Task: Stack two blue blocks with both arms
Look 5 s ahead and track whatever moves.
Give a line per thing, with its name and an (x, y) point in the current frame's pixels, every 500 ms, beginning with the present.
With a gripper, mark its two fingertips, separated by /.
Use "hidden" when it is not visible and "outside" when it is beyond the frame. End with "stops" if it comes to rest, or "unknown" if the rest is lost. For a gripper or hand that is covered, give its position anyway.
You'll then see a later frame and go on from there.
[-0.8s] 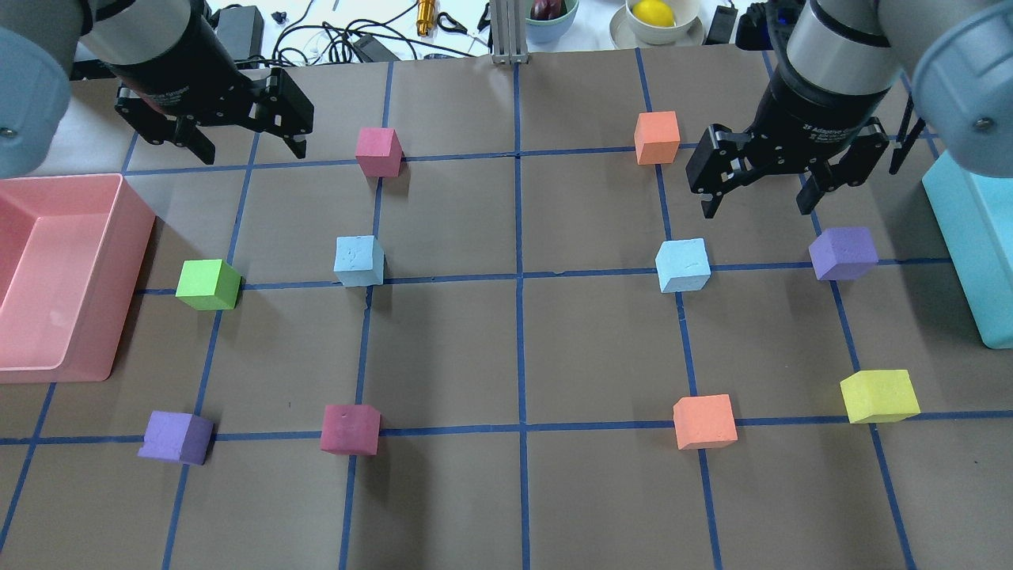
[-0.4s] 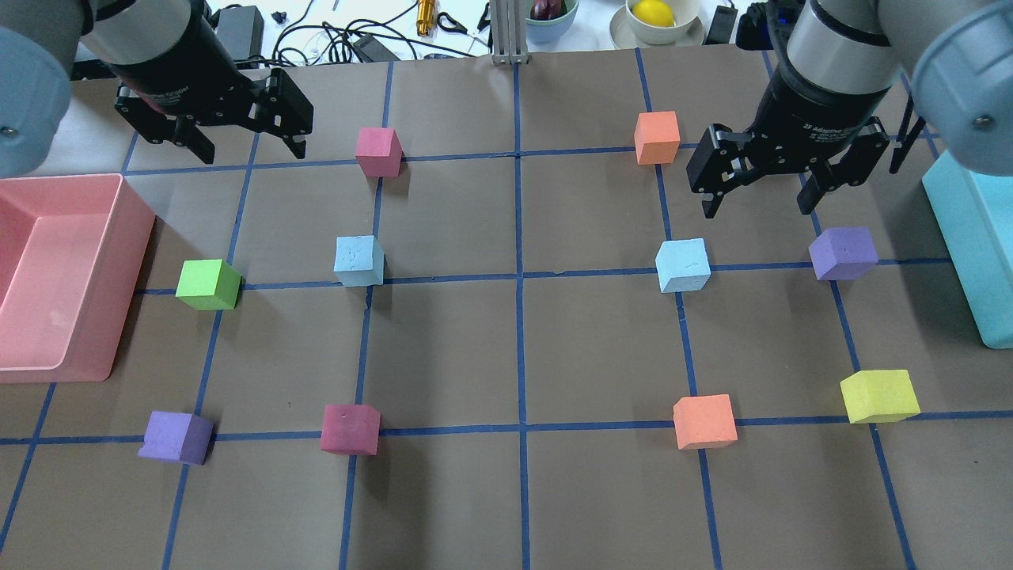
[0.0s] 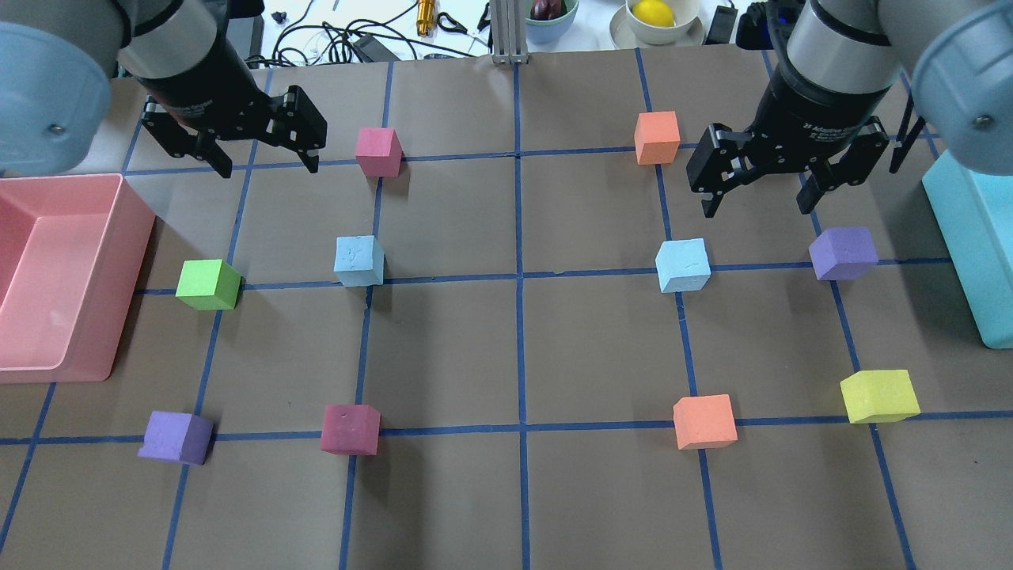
light blue block: (359, 260) (359, 260) (359, 260) (359, 260) (359, 260) (361, 261) (358, 250) (356, 243) (353, 238) stops
light blue block: (682, 264) (682, 264) (682, 264) (682, 264) (682, 264) (682, 264) (686, 266) (648, 246) (599, 221) (559, 213) (532, 223)
robot's left gripper: (246, 186)/(322, 181) (287, 236)/(353, 232) (314, 260)/(372, 256) (326, 270)/(381, 266) (332, 272)/(386, 268) (337, 270)/(386, 267) (345, 261)/(375, 259) (342, 247)/(373, 245) (340, 244)/(371, 242) stops
robot's right gripper: (709, 207)/(796, 204) (710, 207)/(796, 204) (701, 221)/(781, 219) (679, 234)/(747, 232) (669, 248)/(729, 241) (666, 256)/(724, 254) (664, 263)/(715, 262) (669, 242)/(703, 241) (610, 206)/(644, 208) (540, 208)/(573, 210) (519, 222)/(550, 223)

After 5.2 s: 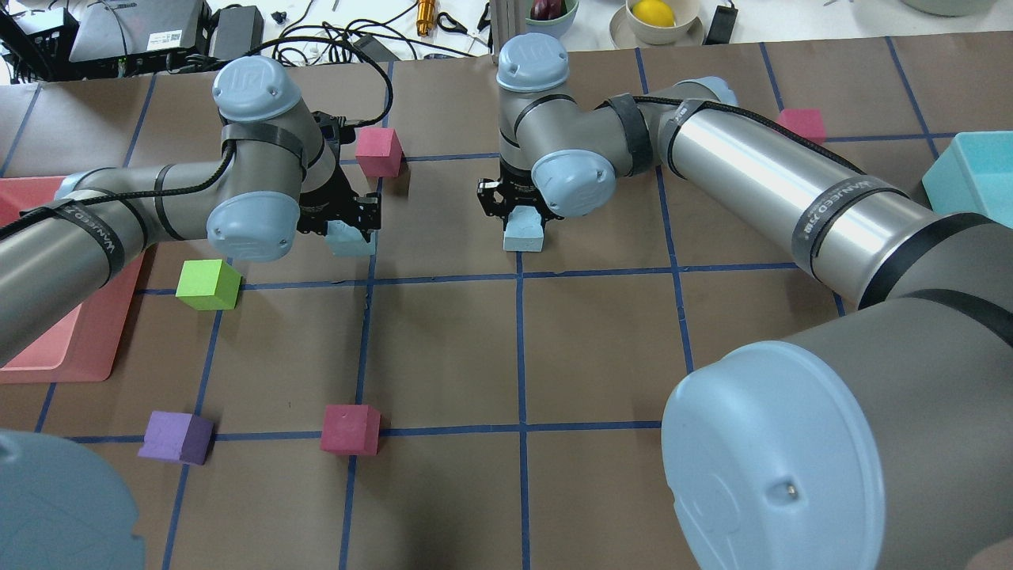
light blue block: (348, 236) (352, 222) (374, 209) (406, 197) (465, 194) (506, 198) (517, 205) stops
robot's left gripper: (336, 240)/(367, 238) (338, 228)/(370, 226) (360, 214)/(392, 210) (413, 204)/(445, 199) (474, 199)/(506, 195) (493, 204)/(524, 199) (500, 212)/(531, 207) (506, 220)/(539, 216) (484, 203)/(541, 197) (380, 160)/(445, 157) (265, 123)/(344, 127)
robot's right gripper: (512, 224)/(544, 226) (505, 223)/(549, 225) (516, 191)/(572, 195) (614, 141)/(679, 143) (695, 122)/(771, 122) (706, 137)/(786, 136) (710, 166)/(791, 164) (714, 173)/(795, 169) stops

